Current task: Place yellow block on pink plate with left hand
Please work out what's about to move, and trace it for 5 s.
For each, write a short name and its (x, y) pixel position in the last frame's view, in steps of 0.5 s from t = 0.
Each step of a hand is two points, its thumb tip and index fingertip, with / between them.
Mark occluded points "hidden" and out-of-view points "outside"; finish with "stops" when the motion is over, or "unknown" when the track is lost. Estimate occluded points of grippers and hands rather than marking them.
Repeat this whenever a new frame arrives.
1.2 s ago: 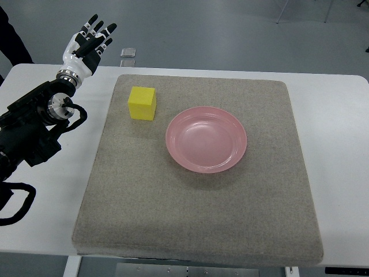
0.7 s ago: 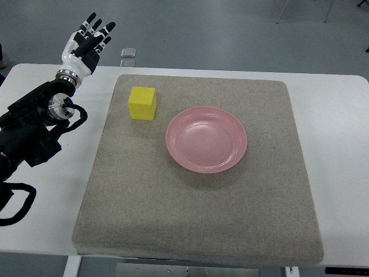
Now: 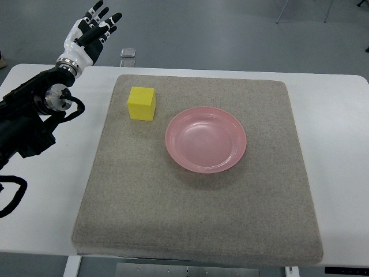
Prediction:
yellow block: (142, 103) (142, 103) (142, 103) (142, 103) (142, 103) (142, 103) (142, 103) (145, 101) (175, 103) (195, 120) (207, 131)
white and black robot hand: (121, 14)/(102, 1) (138, 37)/(126, 7) (144, 77)/(151, 36) (130, 97)/(149, 59) (133, 104)/(153, 70) (135, 112)/(156, 82) (139, 115)/(159, 91) (144, 108)/(159, 91) (173, 111)/(189, 94) (193, 128)/(211, 113) (200, 136)/(222, 121)

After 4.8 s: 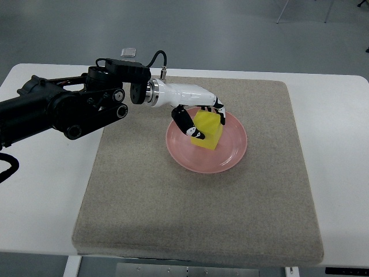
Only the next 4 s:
white and black robot hand: (204, 138)/(224, 124) (195, 134)/(219, 116) (186, 129)/(214, 108) (177, 125)/(209, 100) (152, 97)/(168, 65) (128, 69)/(128, 31) (118, 36)/(97, 17) (119, 23)/(103, 14) (119, 18)/(102, 7)

